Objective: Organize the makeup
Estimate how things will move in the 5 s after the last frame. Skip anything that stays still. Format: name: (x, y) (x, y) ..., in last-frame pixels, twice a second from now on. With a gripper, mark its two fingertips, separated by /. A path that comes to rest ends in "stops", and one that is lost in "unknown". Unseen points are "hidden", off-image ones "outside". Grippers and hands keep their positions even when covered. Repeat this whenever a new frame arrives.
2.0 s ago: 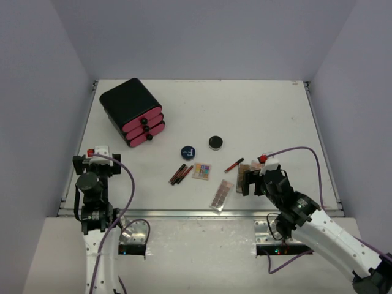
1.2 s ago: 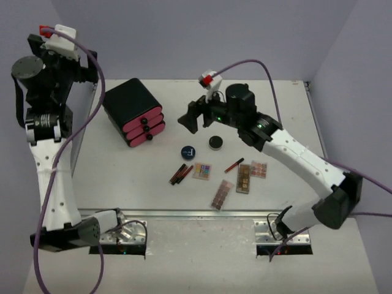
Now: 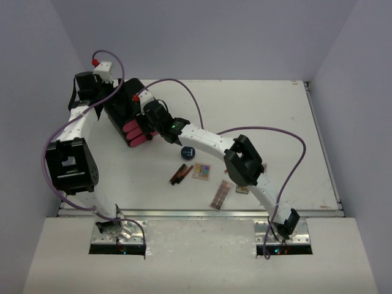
pink drawer with black knob: (142, 119) (142, 119) (146, 125) (150, 129) stops
robot's left gripper: (107, 92)/(126, 97) (107, 92)/(126, 96) (107, 92)/(126, 96) (106, 92)/(125, 96) (106, 89)/(126, 93) (110, 87)/(130, 91) (108, 72)/(129, 78) (165, 93)/(180, 110) (199, 134)/(204, 154) (196, 136)/(200, 155) (191, 138)/(195, 157)
robot's right gripper: (140, 123)/(150, 117) (141, 121)/(145, 118) (152, 135)/(157, 132) (151, 149)/(167, 135) (182, 139)/(200, 127) (198, 147)/(216, 141) (207, 144)/(225, 139) (213, 140)/(232, 135) (240, 146)/(260, 146) (240, 152)/(260, 152) (240, 153)/(260, 152)

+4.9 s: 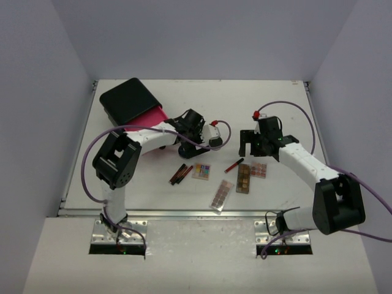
robot's left gripper: (190, 136)/(195, 155) (190, 142)/(194, 159) (187, 142)/(192, 158) (186, 147)/(189, 159) (194, 142)/(199, 152) (198, 132)/(203, 142) (201, 114)/(207, 126) (187, 93)/(196, 105) (156, 105)/(165, 116) (146, 125)/(154, 136) (139, 125)/(148, 135)

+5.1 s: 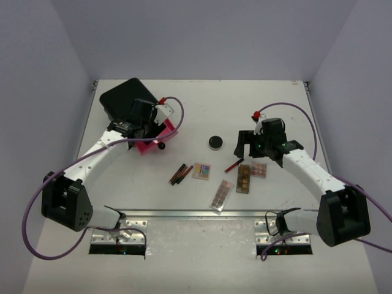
round black-lidded jar: (216, 143) (216, 143) (216, 143) (216, 143) (216, 143) (216, 143) (216, 143) hidden (163, 130) stops
robot's left gripper: (139, 124)/(148, 135) (137, 125)/(148, 137) (138, 124)/(149, 138) (141, 88)/(158, 103) (121, 86)/(140, 97) (107, 94)/(127, 101) (105, 92)/(125, 99) (106, 91)/(126, 98) stops
robot's right gripper: (235, 152)/(254, 152) (235, 153)/(254, 152) (235, 153)/(253, 152) (210, 145)/(228, 141) (209, 146)/(227, 141) (210, 148)/(223, 144) (211, 147)/(222, 144) (170, 123)/(180, 116) (155, 131)/(164, 123) (157, 134)/(167, 126) (153, 137)/(167, 126)

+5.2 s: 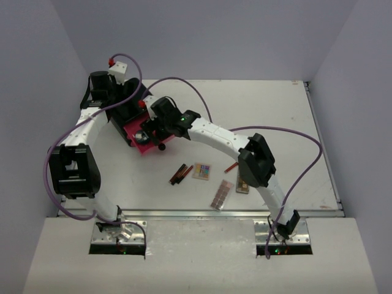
pink drawer with black knob: (150, 129) (150, 129) (150, 129) (149, 130) (146, 128) (142, 124) (137, 117) stops
round navy powder compact: (142, 137) (147, 140) (147, 142) (146, 142) (142, 138) (136, 132) hidden hidden hidden hidden hidden
robot's right gripper: (151, 138)/(165, 126) (158, 132)/(162, 128) (160, 158)/(167, 152) (159, 156)/(165, 151) (157, 151)/(159, 149) (149, 141)/(153, 139) (137, 120)/(142, 118) (138, 126)/(145, 121) (135, 128)/(145, 123) (138, 129)/(146, 126) (135, 124)/(141, 122)

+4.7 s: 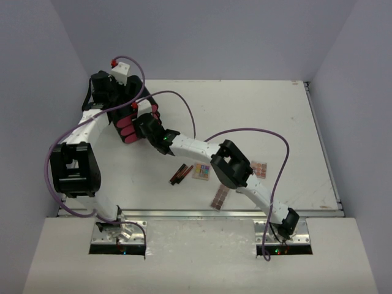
pink drawer with black knob: (140, 124) (139, 124) (140, 126) (143, 133) stops
robot's left gripper: (112, 88)/(131, 96) (112, 88)/(131, 96) (112, 88)/(131, 96) (112, 88)/(131, 96) (114, 90)/(133, 98) (122, 93)/(140, 103) (160, 117)/(173, 133) (170, 162)/(177, 174) (173, 166)/(180, 176) (172, 165)/(179, 175) (173, 169)/(177, 174)
robot's right gripper: (135, 125)/(143, 122) (136, 124)/(141, 122) (139, 128)/(144, 126) (149, 144)/(155, 141) (147, 152)/(164, 140) (180, 158)/(198, 147) (222, 150)/(242, 150) (228, 152)/(248, 155) (229, 155)/(249, 158) stops

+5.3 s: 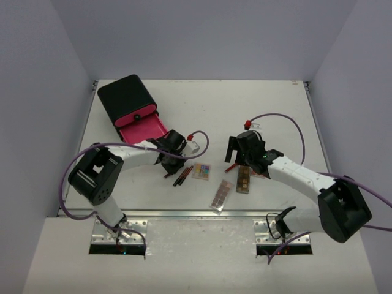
robot's left gripper: (176, 172)/(176, 173) (177, 170)/(178, 170) (180, 138)/(181, 139) (148, 112)/(149, 113) (136, 116)/(137, 117) (139, 143)/(140, 144) (140, 128)/(151, 138) (168, 123)/(177, 133) (182, 165)/(187, 175) (181, 171)/(185, 177) (181, 171)/(184, 176)
robot's right gripper: (228, 156)/(248, 159) (228, 155)/(248, 158) (226, 155)/(246, 157) (224, 152)/(243, 154) (223, 151)/(242, 152) (224, 151)/(243, 153) (224, 151)/(244, 153) (223, 153)/(242, 154) (223, 154)/(243, 155) (226, 155)/(246, 156) (227, 156)/(247, 157)

